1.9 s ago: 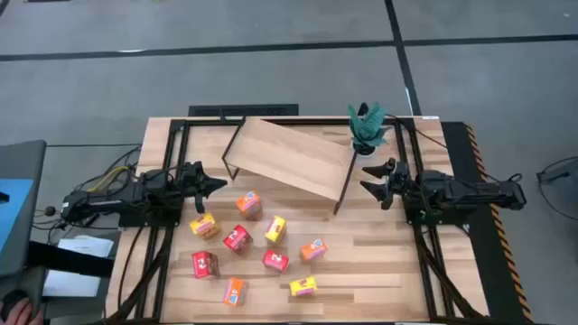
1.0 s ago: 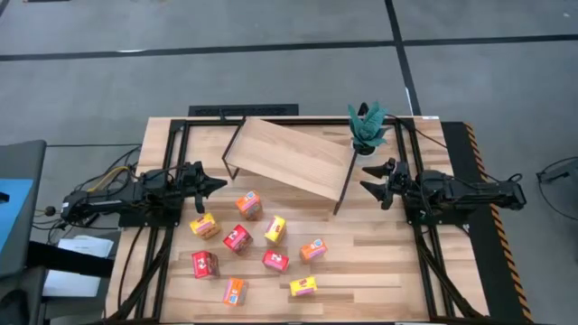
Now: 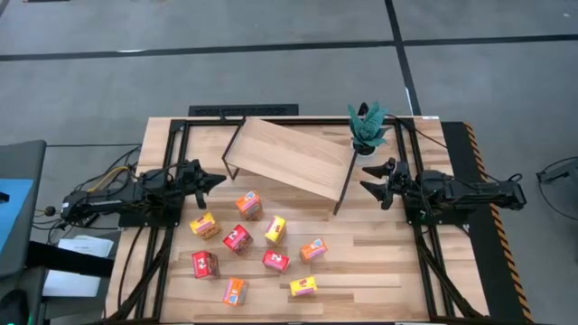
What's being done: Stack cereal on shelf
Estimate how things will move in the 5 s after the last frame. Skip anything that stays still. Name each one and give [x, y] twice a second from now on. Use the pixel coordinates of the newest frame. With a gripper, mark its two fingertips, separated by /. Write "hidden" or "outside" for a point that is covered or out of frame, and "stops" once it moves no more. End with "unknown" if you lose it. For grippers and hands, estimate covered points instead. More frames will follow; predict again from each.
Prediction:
robot's left gripper: [226, 177]/[226, 177] [225, 173]/[225, 173] [222, 166]/[222, 166] [222, 166]/[222, 166] [221, 164]/[221, 164] [221, 165]/[221, 165] [206, 150]/[201, 153] [194, 142]/[186, 151] [194, 138]/[188, 147] [197, 139]/[194, 146] [197, 140]/[195, 146]
robot's right gripper: [360, 182]/[362, 168] [362, 176]/[363, 167] [363, 174]/[363, 166] [378, 163]/[371, 157] [411, 142]/[408, 127] [373, 140]/[378, 120] [337, 150]/[342, 124] [292, 170]/[290, 140] [260, 184]/[252, 157] [252, 209]/[241, 187] [255, 210]/[245, 191]

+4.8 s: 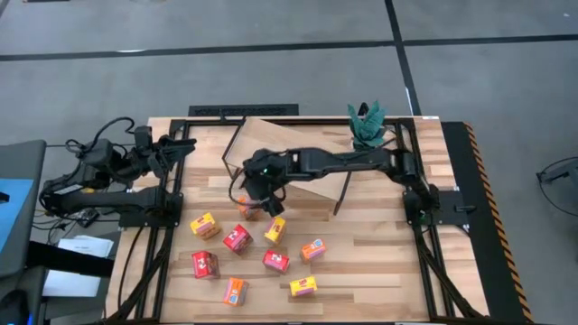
robot's right gripper: [252, 210]/[242, 191] [256, 208]/[245, 189] [258, 210]/[248, 193] [265, 211]/[255, 195] [260, 204]/[251, 187] stops

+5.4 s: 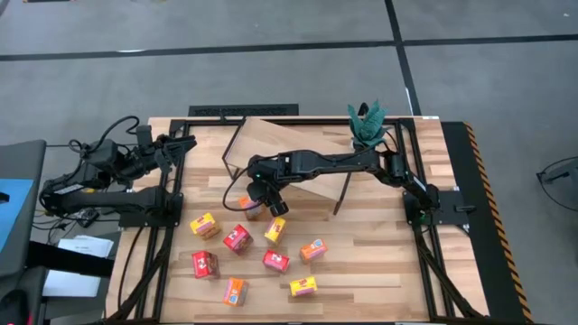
orange cereal box: [251, 205] [246, 196] [246, 164] [251, 142] [254, 132] [258, 123] [259, 120] stops
robot's right gripper: [259, 204]/[254, 194] [254, 196]/[250, 187] [254, 160]/[253, 150] [264, 120]/[266, 112] [265, 119]/[268, 110] [265, 119]/[268, 111] stops

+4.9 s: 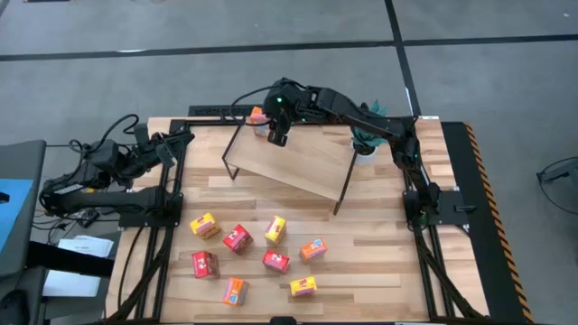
robot's left gripper: [191, 130]/[194, 134] [191, 130]/[194, 134] [191, 130]/[194, 134] [194, 134]/[196, 139] [200, 145]/[199, 153] [202, 152]/[203, 162] [202, 152]/[203, 162] [199, 147]/[203, 155] stops
robot's right gripper: [268, 123]/[272, 111] [268, 125]/[272, 110] [272, 124]/[277, 105] [302, 128]/[307, 102] [323, 197]/[323, 172] [315, 249]/[309, 225] [319, 256]/[314, 233] [321, 258]/[316, 236] stops

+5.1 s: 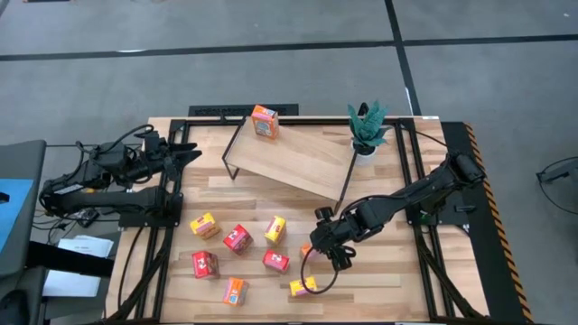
orange cereal box: [312, 250] [311, 248] [290, 200] [273, 158] [266, 150] [260, 148] [261, 145] [264, 143] stops
robot's right gripper: [320, 253]/[316, 239] [317, 249]/[313, 235] [296, 197]/[297, 184] [280, 151]/[285, 140] [269, 150]/[274, 139] [266, 148]/[271, 138] [267, 142]/[273, 131] [268, 141]/[274, 130] [266, 141]/[274, 128] [268, 141]/[276, 125] [294, 135]/[301, 124]

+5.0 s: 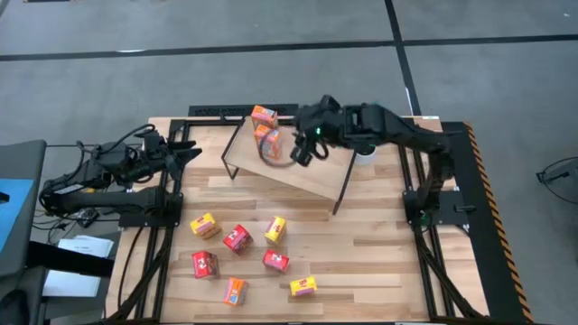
orange cereal box: [268, 142] [268, 142] [267, 140] [263, 138] [262, 137] [259, 134] stops
robot's right gripper: [294, 135]/[301, 124] [286, 150]/[288, 147] [275, 148]/[276, 147] [275, 139]/[276, 138] [274, 145]/[274, 144] [269, 146]/[270, 145] [269, 144]/[271, 142] [270, 144]/[271, 142] [266, 144]/[267, 143] [267, 141]/[267, 141] [268, 139]/[269, 138]

